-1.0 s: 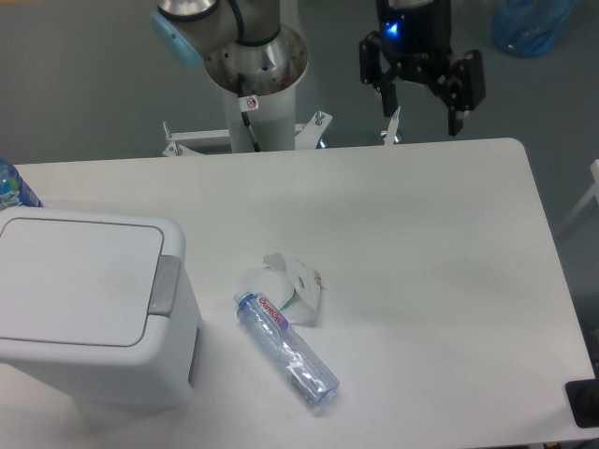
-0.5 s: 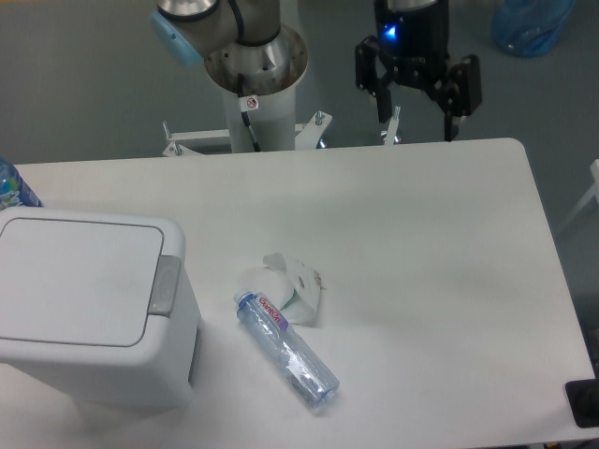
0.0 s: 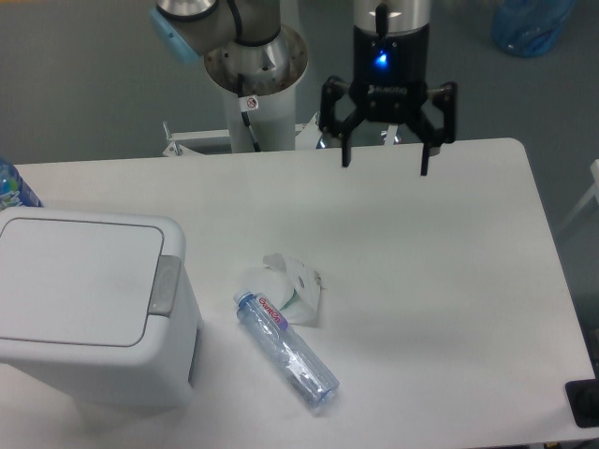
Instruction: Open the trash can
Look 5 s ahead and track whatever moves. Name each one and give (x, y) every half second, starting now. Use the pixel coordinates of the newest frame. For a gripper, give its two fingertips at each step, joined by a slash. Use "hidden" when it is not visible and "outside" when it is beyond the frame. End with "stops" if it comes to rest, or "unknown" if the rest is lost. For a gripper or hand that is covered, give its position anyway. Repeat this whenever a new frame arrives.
gripper: (423, 173)/(350, 167) (370, 212)/(296, 206) (299, 273)/(224, 268) (264, 291)/(189, 285) (256, 294)/(182, 288) (257, 298)/(182, 292) (255, 299)/(181, 292) (255, 299)/(181, 292) (255, 299)/(182, 293) (256, 300)/(182, 294) (251, 294)/(176, 288)

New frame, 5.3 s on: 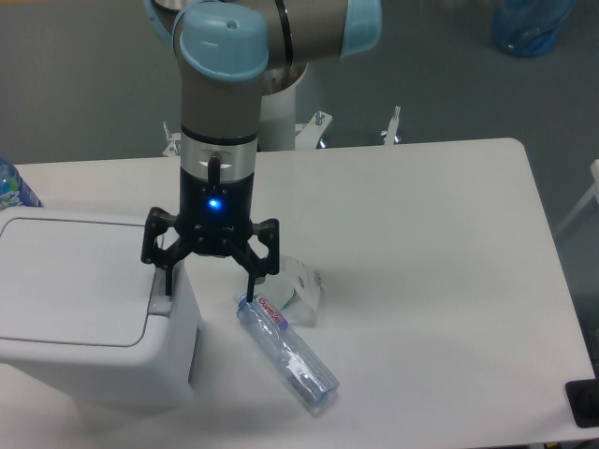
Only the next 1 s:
white trash can lid: (77, 282) (31, 261) (6, 249)

